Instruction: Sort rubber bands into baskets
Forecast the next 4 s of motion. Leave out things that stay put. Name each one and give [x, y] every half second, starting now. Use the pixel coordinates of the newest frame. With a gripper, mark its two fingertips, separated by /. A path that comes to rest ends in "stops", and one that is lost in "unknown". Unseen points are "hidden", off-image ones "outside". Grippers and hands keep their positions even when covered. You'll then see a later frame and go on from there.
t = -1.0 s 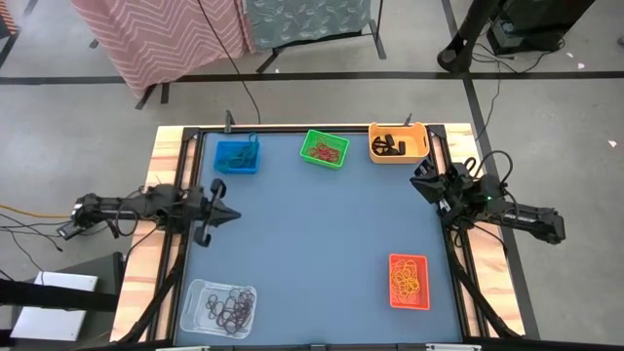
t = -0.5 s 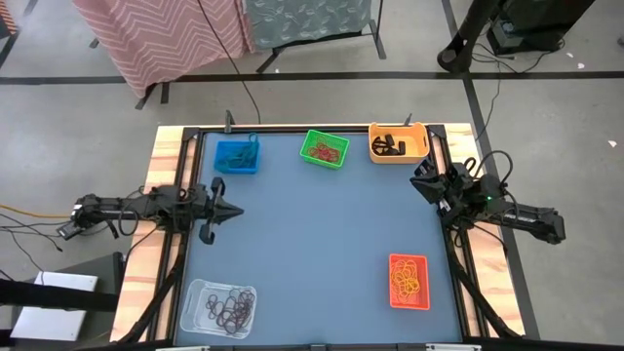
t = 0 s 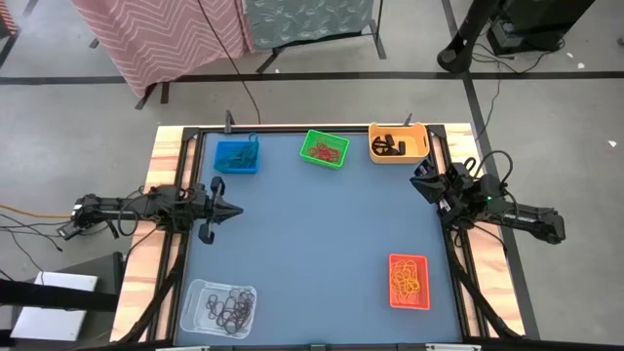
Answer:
robot's right gripper: [411, 181]/[409, 178] [400, 210]/[399, 205] [389, 197]/[389, 193] stops

